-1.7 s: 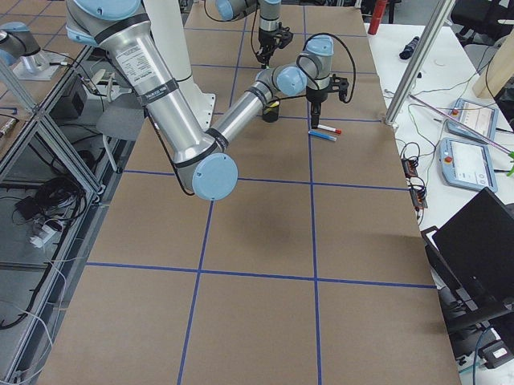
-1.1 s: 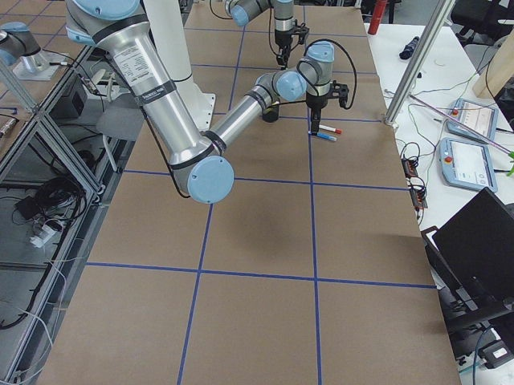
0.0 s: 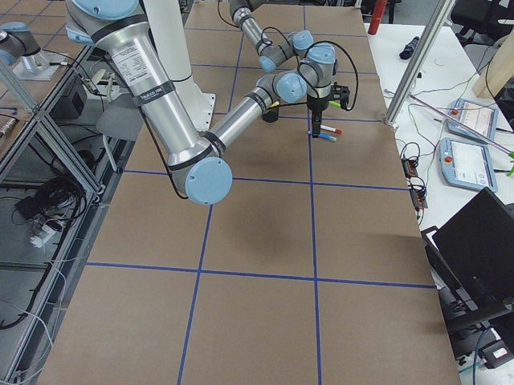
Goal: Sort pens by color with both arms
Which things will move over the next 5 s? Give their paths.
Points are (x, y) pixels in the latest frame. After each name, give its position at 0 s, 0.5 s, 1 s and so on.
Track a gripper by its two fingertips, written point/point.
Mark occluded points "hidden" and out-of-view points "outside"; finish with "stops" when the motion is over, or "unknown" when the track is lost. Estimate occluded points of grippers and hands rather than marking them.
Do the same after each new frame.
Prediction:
green marker: (330, 103) (331, 109) (332, 115) (333, 120) stops
robot's left gripper: (327, 102)/(327, 104) (330, 106)/(329, 108) (329, 108)/(327, 111) (329, 104)/(324, 113) (325, 91)/(320, 102) (311, 64)/(306, 74) (303, 48)/(297, 57) (301, 36)/(294, 45) (302, 24)/(294, 32) (302, 20)/(294, 27) (302, 20)/(295, 27)
robot's right gripper: (315, 121)/(315, 137) (315, 121)/(315, 137) (316, 120)/(315, 137) (315, 120)/(315, 137) (316, 114)/(316, 131) (313, 101)/(313, 118) (308, 91)/(311, 107) (303, 87)/(301, 102) (296, 82)/(289, 96) (289, 86)/(283, 97) (287, 91)/(283, 98)

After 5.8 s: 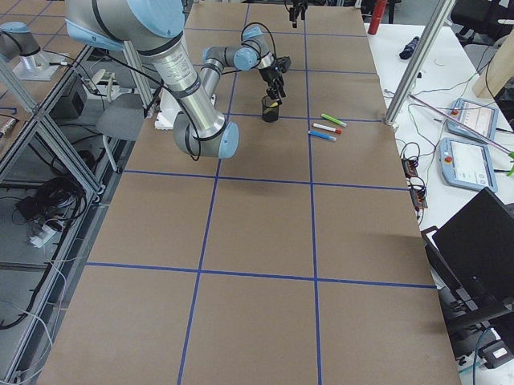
yellow marker: (271, 107) (271, 107) (271, 107) (270, 106) (268, 104) (269, 100) (275, 93) (279, 92) (284, 91) (291, 91) (299, 91)
robot's right gripper: (284, 98)/(280, 105) (281, 101)/(278, 107) (278, 104)/(276, 108) (277, 105)/(276, 107) (277, 102)/(276, 104) (278, 95)/(277, 97) (286, 87)/(285, 90) (293, 85)/(292, 88) (296, 85)/(295, 87) (301, 84)/(300, 87) (310, 84)/(309, 87)

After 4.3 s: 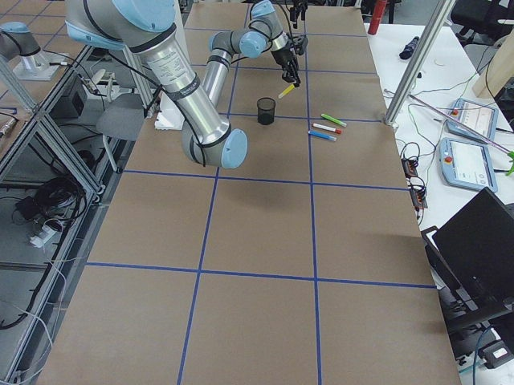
yellow marker: (287, 91) (295, 91) (306, 90) (319, 90) (332, 90) (339, 91) (339, 93) (341, 94) (346, 92) (350, 90) (352, 90)
robot's right gripper: (298, 85)/(297, 87) (305, 83)/(304, 86) (319, 85)/(318, 88) (336, 89)/(335, 92) (347, 86)/(345, 89) (348, 85)/(347, 87) (348, 87)/(347, 90) (351, 85)/(350, 88) (358, 81)/(357, 84) stops

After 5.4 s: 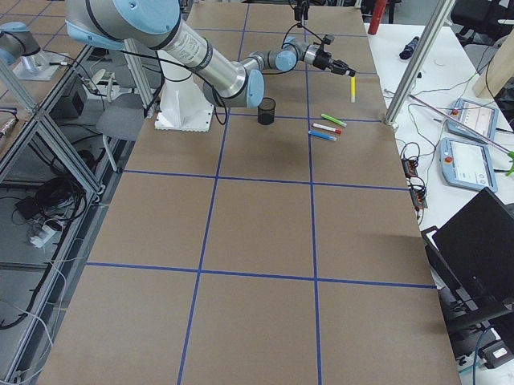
yellow marker: (353, 89) (346, 98) (336, 103) (330, 103) (330, 103) (330, 103) hidden hidden hidden hidden (330, 103)
robot's left gripper: (306, 20)/(300, 28) (305, 20)/(300, 28) (305, 20)/(300, 28) (306, 20)/(300, 28) (306, 20)/(300, 27) (308, 11)/(302, 19) outside/(304, 2) outside outside outside outside
robot's right gripper: (356, 75)/(355, 76) (355, 71)/(354, 72) (355, 63)/(352, 67) (353, 57)/(351, 63) (354, 50)/(352, 61) (355, 72)/(353, 85) (347, 100)/(350, 116) (337, 134)/(347, 151) (326, 179)/(337, 202) (304, 215)/(309, 243) (292, 227)/(294, 256)

